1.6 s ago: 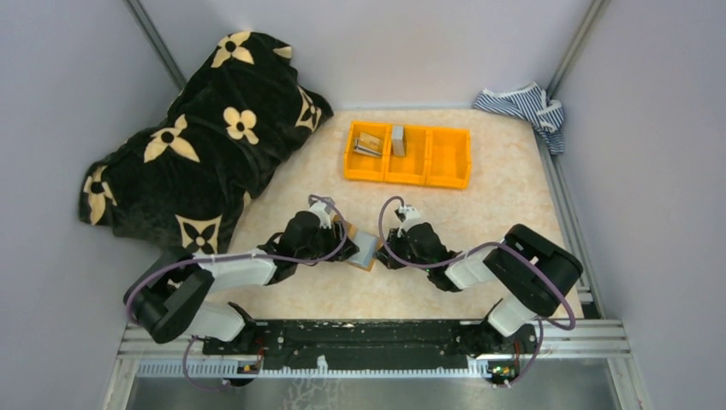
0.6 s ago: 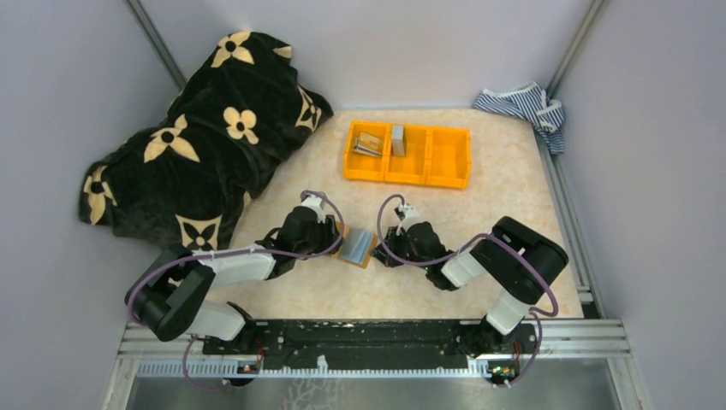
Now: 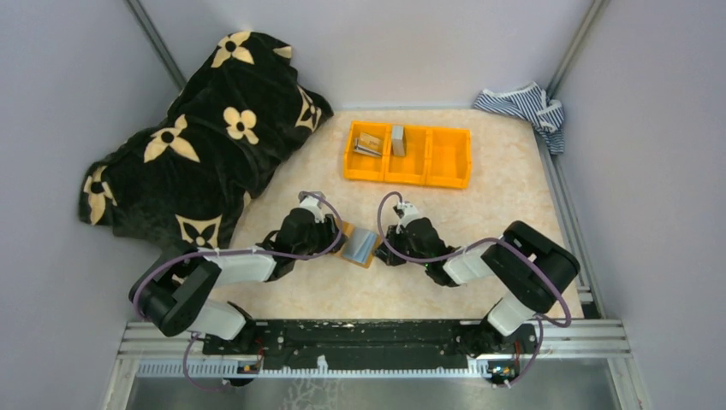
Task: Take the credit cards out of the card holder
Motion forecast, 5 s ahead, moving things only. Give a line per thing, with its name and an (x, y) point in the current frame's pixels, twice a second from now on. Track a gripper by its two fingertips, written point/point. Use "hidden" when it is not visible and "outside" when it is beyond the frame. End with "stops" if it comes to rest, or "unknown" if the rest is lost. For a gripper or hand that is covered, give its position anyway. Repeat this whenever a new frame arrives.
robot's left gripper: (335, 238)/(348, 239) (336, 238)/(349, 239) (338, 239)/(350, 240) (338, 239)/(350, 240) (338, 239)/(350, 240) (338, 239)/(350, 240) (337, 239)/(349, 240) (337, 239)/(349, 240) (337, 244)/(349, 245) (324, 242)/(337, 243) (313, 253)/(327, 253)
robot's right gripper: (374, 252)/(374, 252) (375, 251)/(375, 251) (370, 246)/(370, 246) (370, 245)/(370, 245) (373, 248)/(373, 248) (376, 251)/(376, 251) (371, 251)/(371, 251) (364, 245)/(364, 245) (355, 240)/(355, 240) (361, 243)/(361, 243) (361, 243)/(361, 243)

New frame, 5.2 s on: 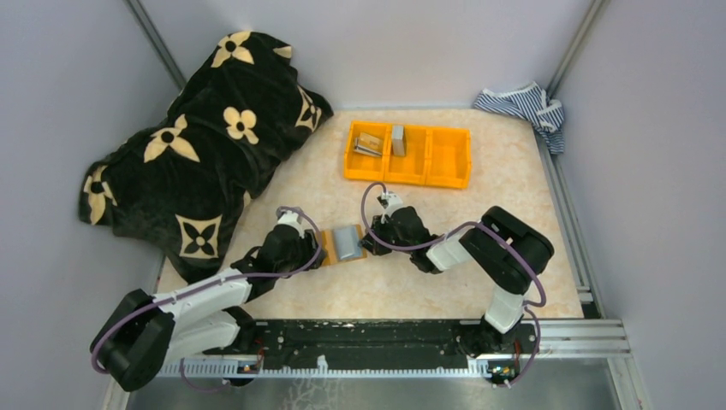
tan card holder with blue sleeves: (341, 245) (341, 241) (337, 238) (335, 238) (324, 250) stops
robot's left gripper: (312, 254)/(326, 254) (315, 250)/(328, 250) (316, 250)/(329, 249) (316, 249)/(329, 250) (315, 253)/(326, 252) (306, 253)/(319, 252) (284, 259)/(298, 255) (286, 265)/(290, 264) (290, 266)/(291, 266) (294, 261)/(294, 261) (295, 260)/(295, 260)
robot's right gripper: (360, 243)/(360, 243) (356, 241)/(356, 241) (351, 236)/(351, 236) (348, 235)/(348, 235) (339, 246)/(339, 246) stops

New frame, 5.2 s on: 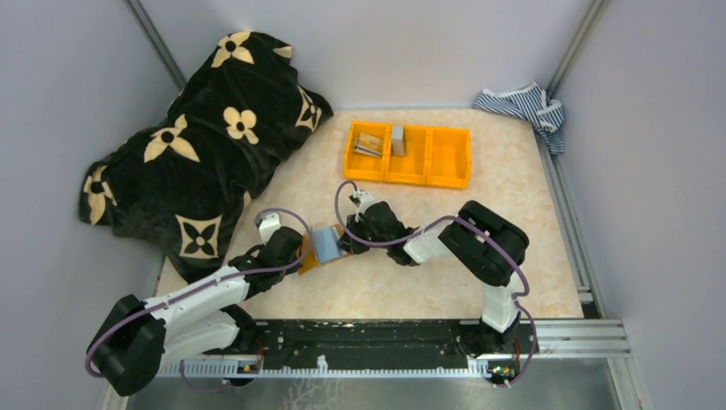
robot's left gripper: (295, 260)/(295, 259) (295, 259)/(296, 259) (295, 259)/(296, 259) (297, 259)/(298, 259) (301, 259)/(302, 259) (303, 259)/(304, 259) stops

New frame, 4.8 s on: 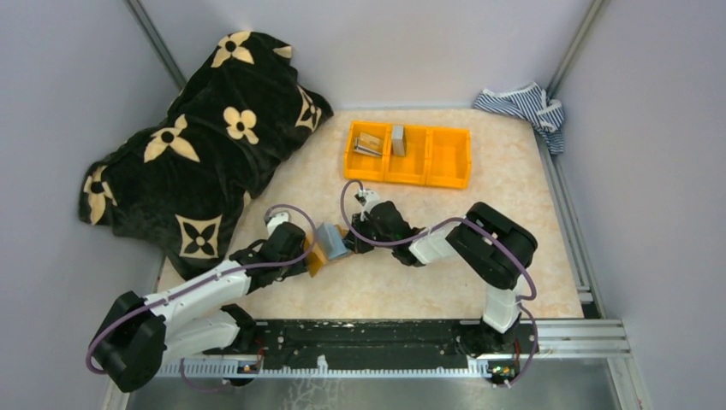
robot's left gripper: (296, 265)/(308, 263) (298, 262)/(309, 260) (293, 262)/(307, 259) (297, 261)/(310, 259) (301, 249)/(314, 247) (303, 246)/(316, 245) (305, 244)/(317, 243) (305, 245)/(317, 243) (299, 257)/(312, 255) (298, 249)/(311, 247) (303, 254)/(316, 252)

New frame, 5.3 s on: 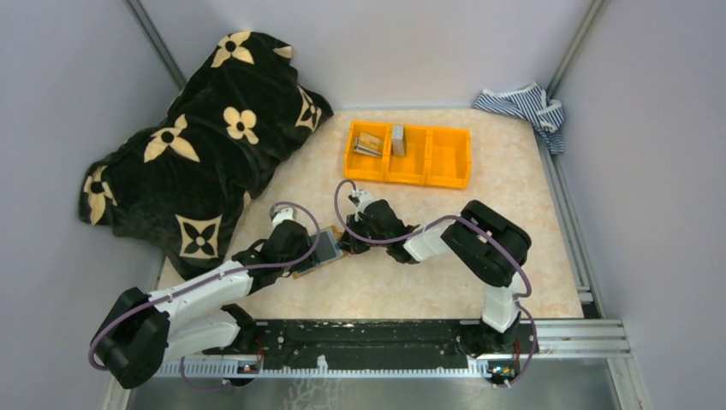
tan card holder with blue sleeves: (316, 251) (317, 249) (316, 254) (317, 251) (318, 247) (326, 249) (334, 250) stops
black credit card: (304, 257) (306, 255) (304, 260) (305, 253) (306, 247) (314, 248) (321, 249) (319, 248) (321, 247) stops
robot's left gripper: (305, 258)/(316, 255) (315, 248)/(325, 246) (312, 255)/(319, 254) (314, 253)/(321, 252) (318, 247)/(324, 246) (324, 248)/(329, 248) (330, 241)/(337, 241) (308, 247)/(317, 246) stops
robot's right gripper: (337, 245)/(337, 245) (342, 232)/(342, 232) (342, 241)/(342, 241) (344, 247)/(344, 247) (345, 252)/(345, 252) (348, 239)/(348, 239) (347, 232)/(347, 232) (333, 238)/(335, 238) (330, 244)/(333, 243) stops

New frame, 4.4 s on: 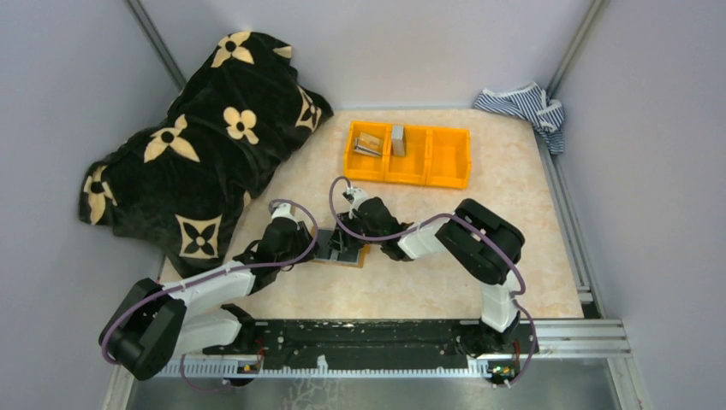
black credit card: (323, 245) (324, 243) (325, 242) (330, 241) (343, 241) (358, 219) (380, 185) (382, 182) (380, 185) (382, 192) (384, 212)
robot's left gripper: (313, 247)/(320, 246) (312, 247)/(320, 246) (313, 247)/(320, 245) (315, 245)/(322, 243) (315, 244)/(323, 243) (314, 238)/(337, 237) (339, 198)/(358, 201) (360, 184)/(374, 189) (374, 190)/(379, 193) (378, 196)/(378, 196) (378, 215)/(378, 215)
robot's right gripper: (327, 244)/(334, 242) (327, 244)/(331, 243) (330, 245)/(330, 245) (338, 244)/(338, 244) (350, 244)/(350, 244) (365, 225)/(365, 225) (392, 185)/(392, 185) (390, 187)/(390, 187) (390, 190)/(390, 190) (390, 191)/(390, 191) (403, 176)/(413, 169)

